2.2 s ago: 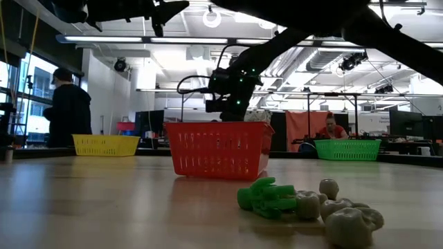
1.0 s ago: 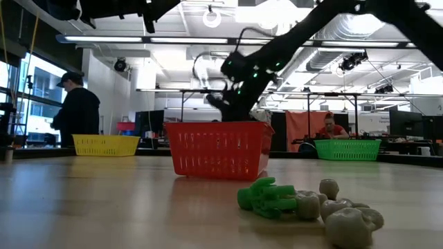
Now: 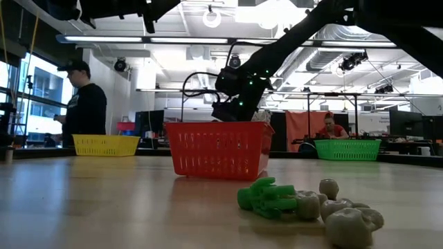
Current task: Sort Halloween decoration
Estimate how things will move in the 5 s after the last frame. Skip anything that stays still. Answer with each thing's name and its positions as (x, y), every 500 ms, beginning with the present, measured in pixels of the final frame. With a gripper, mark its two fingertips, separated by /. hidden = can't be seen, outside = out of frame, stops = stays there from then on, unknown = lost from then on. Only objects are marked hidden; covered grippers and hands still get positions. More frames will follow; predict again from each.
robot's left gripper: (181, 1)/outside (182, 6)/outside (182, 9)/outside (182, 9)/outside (182, 9)/outside outside stops
robot's right gripper: (223, 152)/(223, 152) (223, 153)/(223, 153) (232, 159)/(232, 159) (230, 137)/(230, 137) (209, 123)/(216, 128) (221, 143)/(231, 147) (217, 155)/(228, 159) (226, 158)/(232, 159) (230, 158)/(232, 158) (232, 157)/(233, 157) (217, 130)/(217, 131)

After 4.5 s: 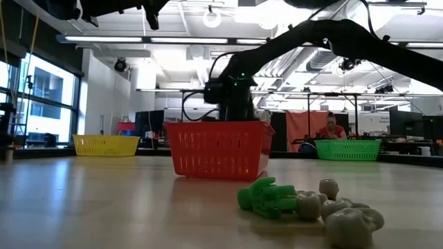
small green toy: hidden hidden (230, 114) (243, 101) (259, 123) (275, 154) (278, 160) (278, 160) (281, 160) (276, 97) (255, 37)
robot's right gripper: (232, 157)/(233, 157) (217, 130)/(217, 131) (226, 110)/(226, 110) (243, 97)/(243, 97) (255, 50)/(255, 50) (278, 92)/(278, 92) (282, 145)/(293, 146) (270, 160)/(284, 162) (279, 165)/(283, 165) (277, 102)/(277, 103) (246, 26)/(246, 27)

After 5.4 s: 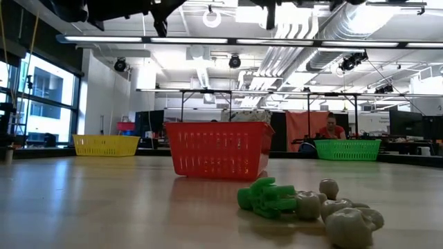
robot's left gripper: outside outside (215, 3)/outside (215, 0)/outside (220, 4)/outside outside outside (218, 5)/(218, 5) outside outside (156, 69)/(156, 69)
robot's right gripper: outside outside outside outside outside outside outside outside outside outside outside/(242, 2)

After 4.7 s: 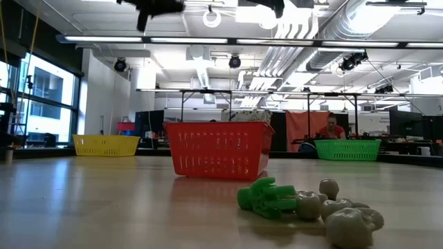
robot's left gripper: (183, 15)/(183, 15) (139, 101)/(140, 101) (119, 140)/(120, 140) (111, 140)/(116, 141) (108, 139)/(119, 141) (115, 125)/(127, 125) (169, 46)/(176, 37) outside outside outside outside
robot's right gripper: outside outside/(243, 4) outside/(245, 11) outside/(245, 12) outside/(245, 12) outside/(245, 12) outside outside outside outside outside

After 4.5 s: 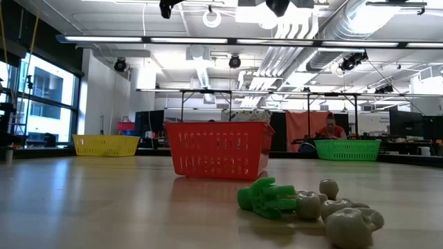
green skeleton hand toy: (267, 198) (267, 198) (267, 198) (267, 198) (267, 198) (267, 194) (268, 185) (236, 172) (193, 83) (230, 43) (274, 33)
grey toy skull: (306, 205) (306, 205) (306, 205) (306, 205) (306, 205) (304, 203) (299, 197) stops
robot's left gripper: outside outside outside stops
robot's right gripper: outside outside outside (261, 3)/(262, 56) (235, 126)/(256, 149) (237, 201)/(259, 201) (237, 195)/(238, 195) (200, 182)/(200, 182) (171, 86)/(171, 86) (217, 41)/(217, 41) (268, 35)/(268, 35)

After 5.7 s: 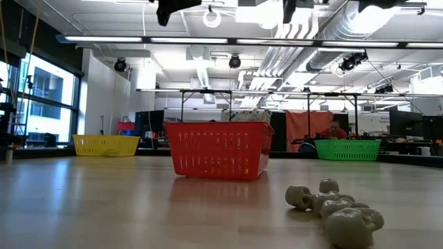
robot's left gripper: (201, 2)/outside outside outside outside outside outside outside (168, 1)/(168, 1) (158, 52)/(158, 52) (125, 104)/(125, 104) (114, 130)/(114, 130)
robot's right gripper: outside outside outside outside outside outside outside outside/(262, 9) outside/(259, 12) (266, 18)/(268, 32) (267, 30)/(272, 40)

